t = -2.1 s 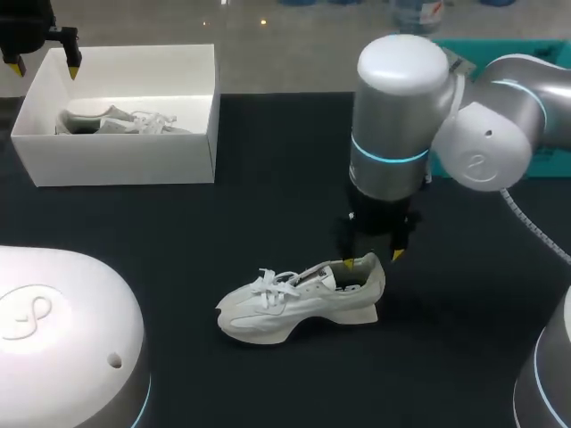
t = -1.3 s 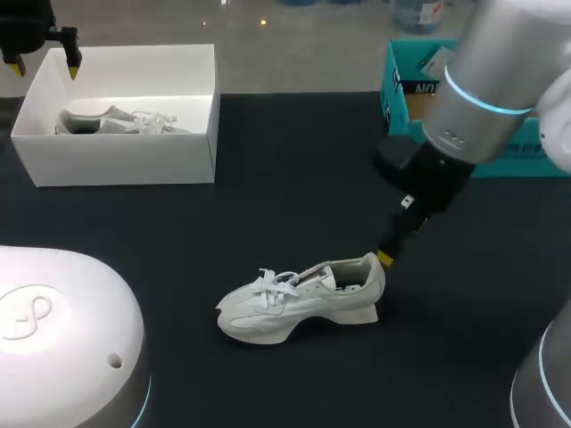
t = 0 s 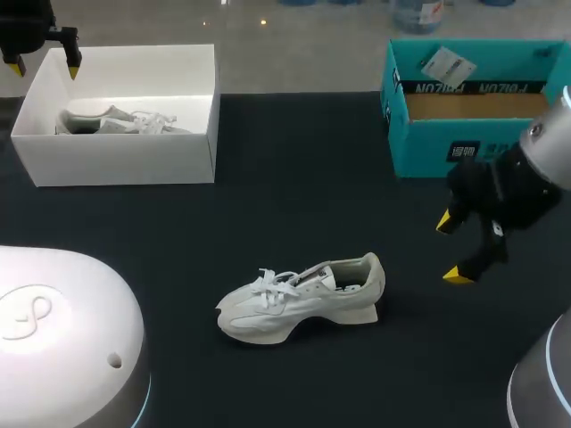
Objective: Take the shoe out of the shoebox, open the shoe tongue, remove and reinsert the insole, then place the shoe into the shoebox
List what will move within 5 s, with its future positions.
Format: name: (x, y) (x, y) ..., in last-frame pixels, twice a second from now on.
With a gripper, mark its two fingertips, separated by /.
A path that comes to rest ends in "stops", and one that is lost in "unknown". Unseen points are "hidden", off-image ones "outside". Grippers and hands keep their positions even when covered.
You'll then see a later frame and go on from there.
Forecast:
robot's right gripper: (449, 279)/(443, 235) (452, 276)/(446, 233) (460, 279)/(451, 233) (470, 298)/(462, 252) (467, 295)/(459, 252) (455, 304)/(448, 264) (437, 313)/(432, 274) (435, 313)/(430, 270) (430, 315)/(423, 272) (419, 317)/(412, 274) (405, 318)/(399, 276)

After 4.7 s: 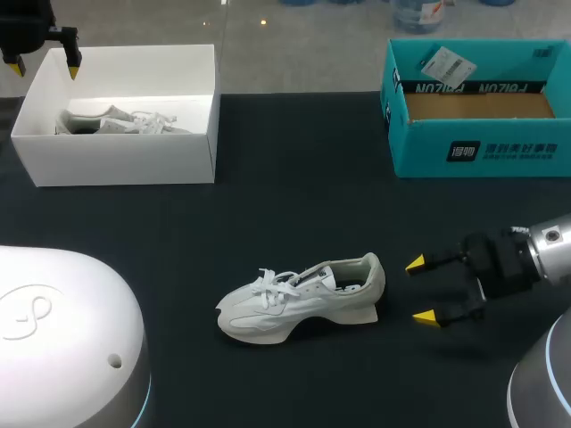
white sneaker: (302, 300) (302, 300) (302, 300) (302, 300) (302, 300) (302, 300) (300, 300) (299, 303) (298, 308) (297, 310) (296, 312)
robot's right gripper: (415, 318)/(409, 276) (398, 318)/(392, 276) (395, 312)/(389, 271) (384, 306)/(376, 266) (380, 309)/(371, 270) (375, 311)/(365, 272) (368, 303)/(361, 275) (369, 309)/(362, 280) (370, 318)/(366, 289) (369, 322)/(366, 292) (366, 327)/(365, 297)

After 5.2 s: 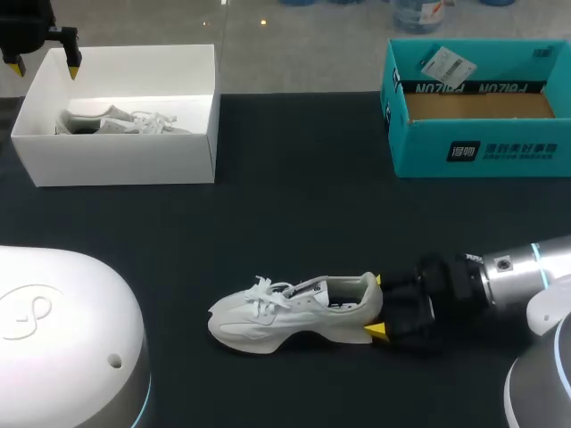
robot's left gripper: (72, 77)/(26, 74) (72, 77)/(26, 74) (72, 77)/(26, 74) (72, 77)/(26, 74) (72, 77)/(26, 74) (72, 77)/(26, 74) (72, 77)/(26, 74) (72, 77)/(26, 74) (72, 77)/(26, 74) (80, 99)/(31, 98) (112, 155)/(60, 155)
robot's right gripper: (366, 330)/(364, 294) (385, 320)/(380, 278) (405, 309)/(399, 266) (393, 321)/(387, 279) (373, 329)/(367, 289) (367, 335)/(361, 296) (361, 336)/(355, 297) stops

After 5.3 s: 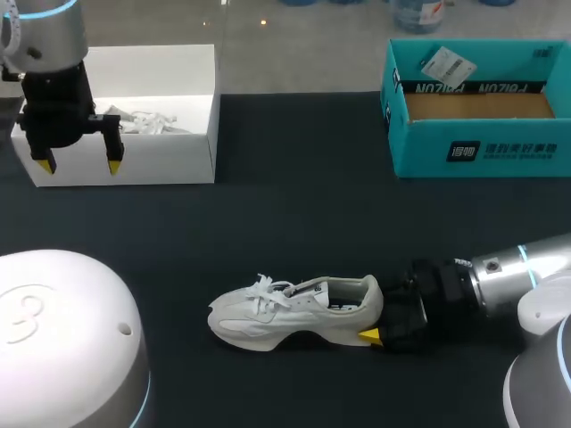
robot's left gripper: (111, 172)/(57, 172) (109, 172)/(54, 173) (141, 187)/(89, 205) (175, 210)/(138, 245) (175, 214)/(137, 252) (178, 223)/(154, 268) (202, 241)/(206, 287) (211, 254)/(243, 292) (213, 253)/(248, 290) (204, 251)/(254, 268) (226, 277)/(282, 279)

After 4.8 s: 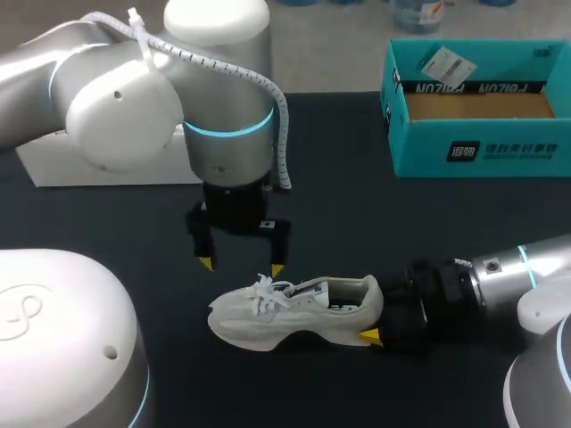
robot's left gripper: (217, 267)/(272, 272) (234, 282)/(289, 287) (243, 280)/(298, 282) (267, 285)/(320, 286) (282, 288)/(332, 291) (280, 293)/(329, 300) (281, 297)/(328, 308) (286, 297)/(312, 304) (282, 289)/(284, 289) (256, 284)/(269, 285) (245, 284)/(285, 281)

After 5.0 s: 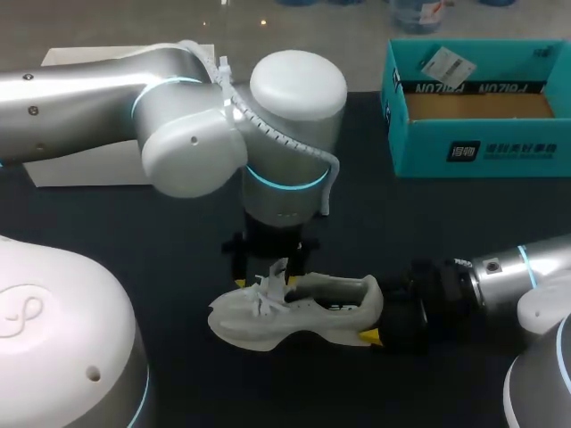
robot's left gripper: (245, 284)/(285, 281) (254, 284)/(257, 284) (237, 299)/(239, 299) (231, 302)/(242, 300) (220, 284)/(270, 287) (236, 270)/(285, 295) (247, 263)/(278, 306) (259, 266)/(277, 314) (303, 262)/(312, 311) (309, 265)/(315, 300) (323, 291)/(323, 292)

